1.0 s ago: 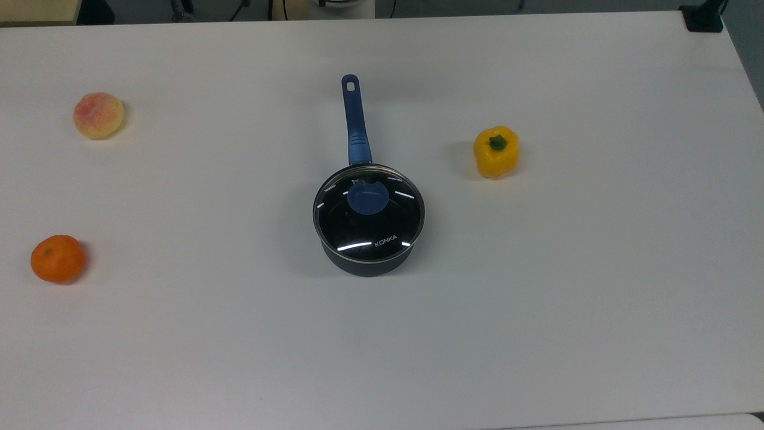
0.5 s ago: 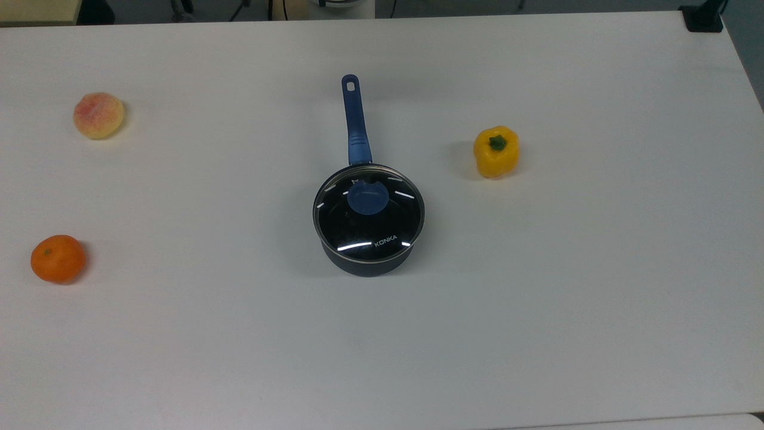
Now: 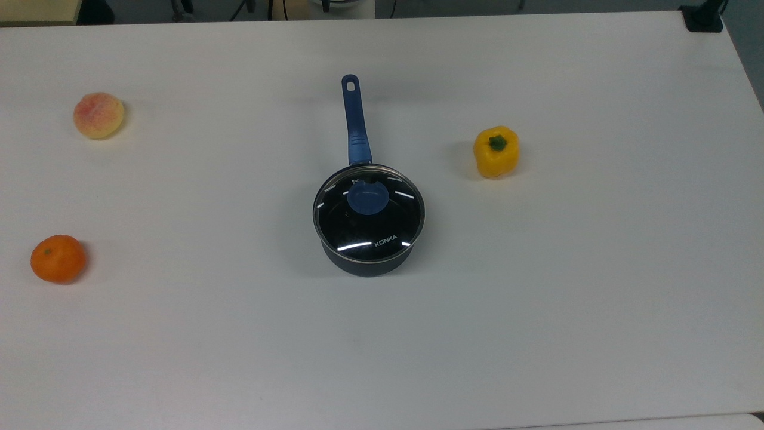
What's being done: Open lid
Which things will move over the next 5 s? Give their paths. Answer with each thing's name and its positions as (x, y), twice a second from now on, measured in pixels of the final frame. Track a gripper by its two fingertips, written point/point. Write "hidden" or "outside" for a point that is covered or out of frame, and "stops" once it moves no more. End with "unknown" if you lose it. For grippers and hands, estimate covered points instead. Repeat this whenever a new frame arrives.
glass lid with blue knob: (369, 213) (369, 213) (369, 213) (369, 213) (369, 213) (369, 213) (372, 212) (366, 192) (337, 124) (300, 49) (275, 47)
black two-finger gripper: (251, 12)/(326, 12) (284, 68)/(357, 66) (315, 131)/(386, 128) (332, 179)/(399, 176) (335, 202)/(398, 199) (341, 203)/(398, 201) (346, 202)/(396, 200) (337, 181)/(389, 179) (307, 110)/(360, 108) (270, 39)/(319, 32) (251, 41)/(292, 32)

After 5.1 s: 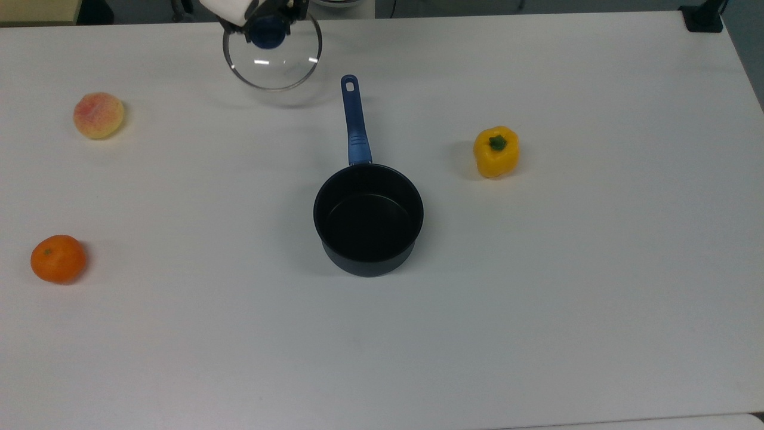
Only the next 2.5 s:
glass lid with blue knob: (272, 48) (287, 94) (298, 114) stops
black two-finger gripper: (248, 42)/(289, 33) (265, 86)/(304, 82) (272, 102)/(316, 99) (259, 93)/(315, 91) (238, 53)/(303, 55) (247, 5)/(321, 5)

